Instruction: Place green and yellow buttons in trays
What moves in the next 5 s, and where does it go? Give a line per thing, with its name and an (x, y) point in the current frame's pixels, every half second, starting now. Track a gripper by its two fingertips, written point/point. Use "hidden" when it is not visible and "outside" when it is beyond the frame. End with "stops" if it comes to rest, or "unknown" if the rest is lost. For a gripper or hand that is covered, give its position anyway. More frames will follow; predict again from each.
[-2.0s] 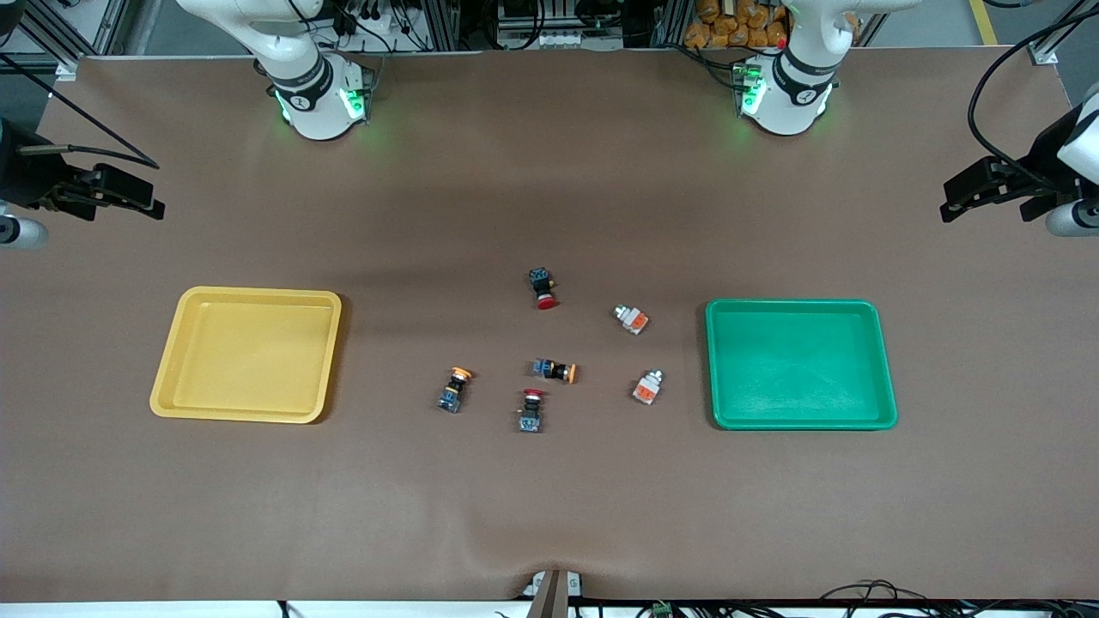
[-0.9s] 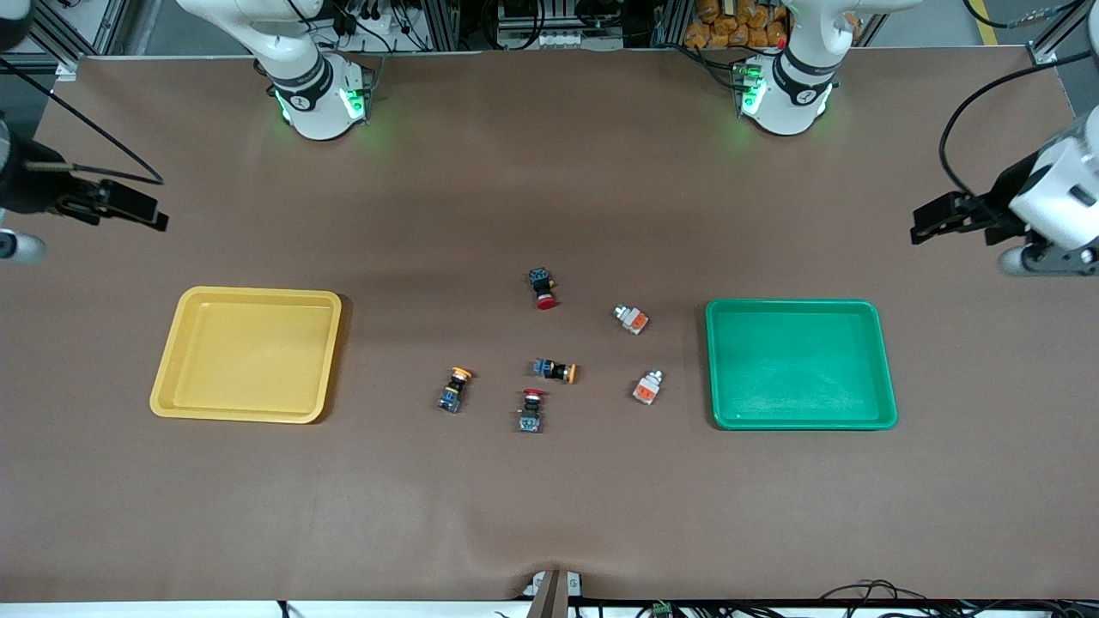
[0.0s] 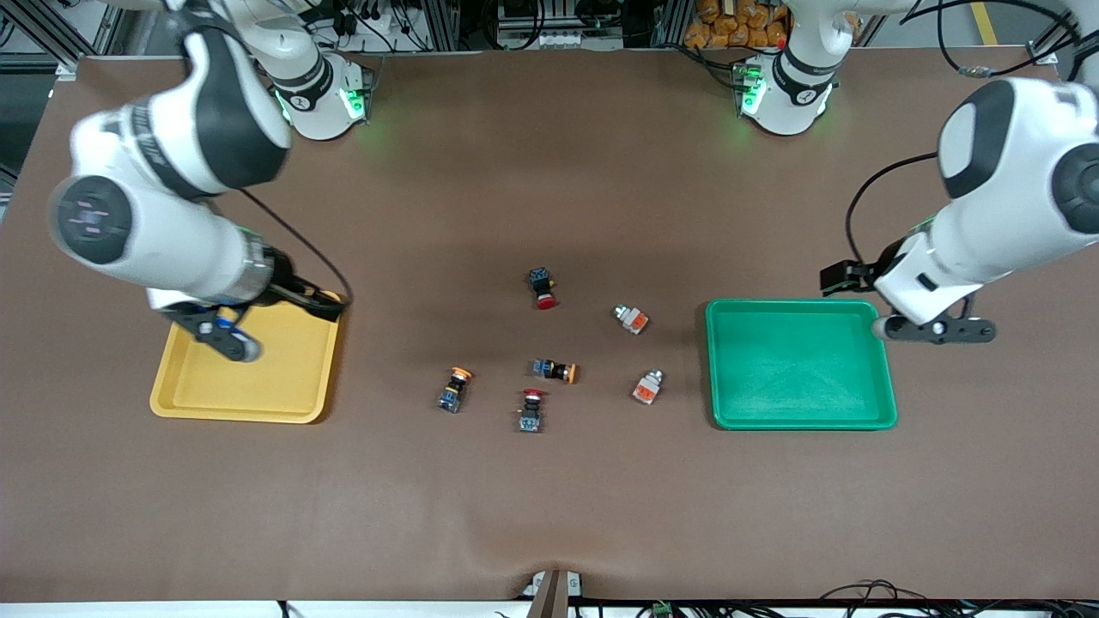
black button with yellow cap: (555, 371) (555, 371) (555, 371) (555, 371) (555, 371) (555, 371) (555, 371) (551, 369) (539, 365) (493, 355) (392, 337)
white and orange button: (647, 388) (647, 388) (647, 388) (647, 388) (647, 388) (648, 389) (649, 393) (668, 392) (722, 383) (754, 378) hidden
robot's left gripper: (825, 294)/(885, 296) (762, 320)/(816, 321) (692, 341)/(741, 347) (660, 357)/(708, 366) (637, 370)/(682, 382) (629, 384)/(670, 399) (637, 392)/(656, 400) (653, 396)/(673, 403) (716, 388)/(737, 393) (755, 379)/(775, 382) (750, 376)/(791, 383)
robot's right gripper: (297, 279)/(343, 308) (367, 306)/(397, 348) (455, 325)/(472, 371) (493, 360)/(502, 406) (529, 345)/(536, 389) (542, 350)/(546, 393) (554, 346)/(559, 388) (555, 343)/(560, 384) (559, 359)/(562, 378) (518, 349)/(521, 365) (394, 333)/(401, 350)

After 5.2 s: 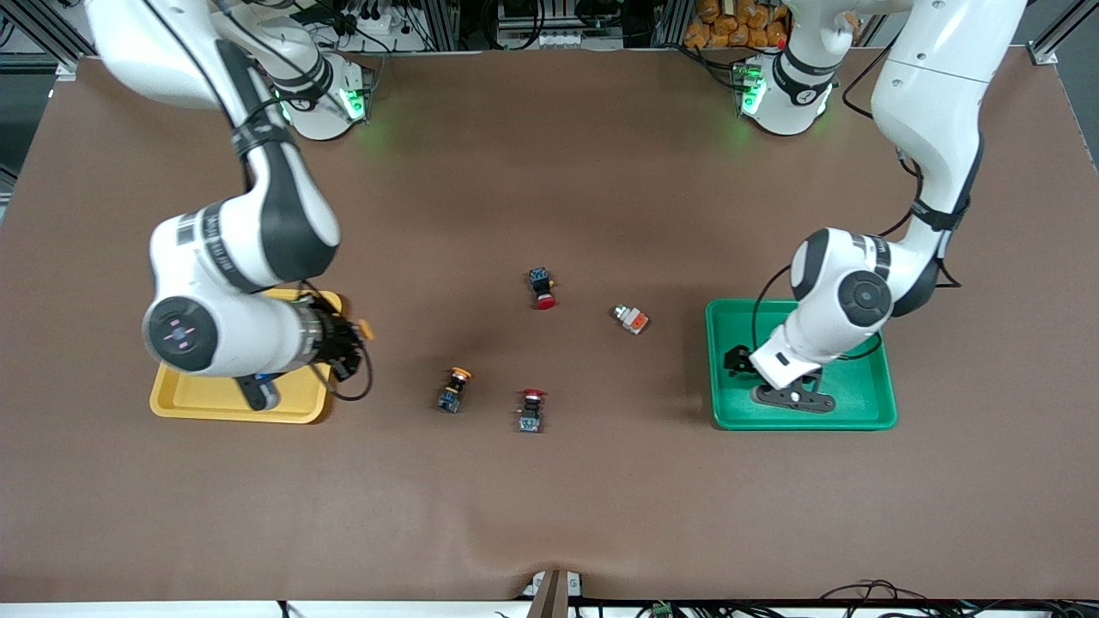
black button with yellow cap: (350, 330) (293, 332) (235, 334) hidden hidden (218, 335) stops
black button with yellow cap: (455, 390) (455, 390) (455, 390) (455, 390) (455, 390) (455, 390) (455, 390) (455, 390) (432, 388) (401, 386) (357, 385)
white and orange button: (630, 318) hidden hidden hidden hidden hidden (659, 342) (745, 343) hidden hidden hidden
robot's left gripper: (732, 374)/(778, 382) (645, 354)/(689, 349) (607, 333)/(647, 316) (620, 332)/(658, 311) (624, 332)/(656, 314) (629, 332)/(646, 323) (653, 341)/(672, 331) (745, 360)/(768, 356) (823, 372)/(847, 373) (826, 386)/(847, 389) (810, 387)/(852, 394)
robot's right gripper: (348, 328)/(357, 345) (251, 329)/(263, 343) (195, 317)/(226, 343) (233, 316)/(267, 359) (330, 335)/(347, 386) (421, 359)/(427, 408) (430, 366)/(456, 403) (437, 368)/(470, 395) (448, 377)/(467, 391) (441, 378)/(453, 388) (338, 364)/(353, 373)

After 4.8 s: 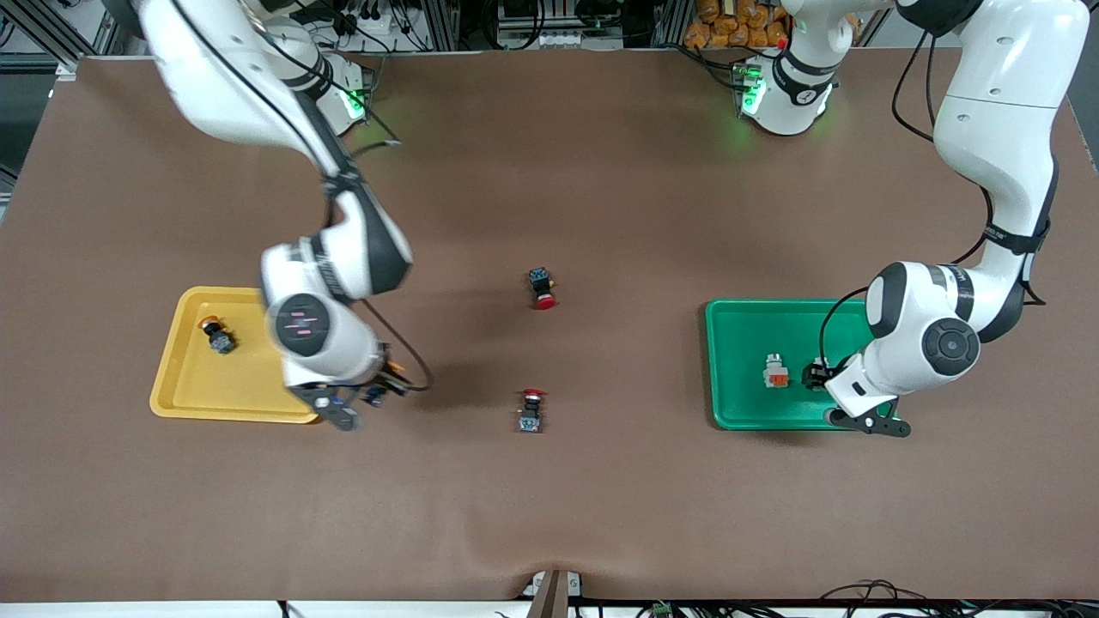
black button with yellow cap: (381, 385) (309, 387) (262, 388) stops
robot's left gripper: (811, 386)/(842, 391) (813, 384)/(863, 393) (817, 370)/(872, 382) (827, 355)/(887, 368) (836, 338)/(900, 350) (853, 326)/(922, 337) (897, 267)/(969, 272) (924, 224)/(1000, 227) (948, 230)/(1021, 227) stops
robot's right gripper: (383, 372)/(397, 382) (243, 352)/(261, 359) (205, 344)/(254, 357) (206, 347)/(254, 356) (214, 343)/(260, 350) (179, 327)/(228, 331) (148, 271)/(203, 273) (98, 222)/(160, 222) (82, 215)/(147, 215) stops

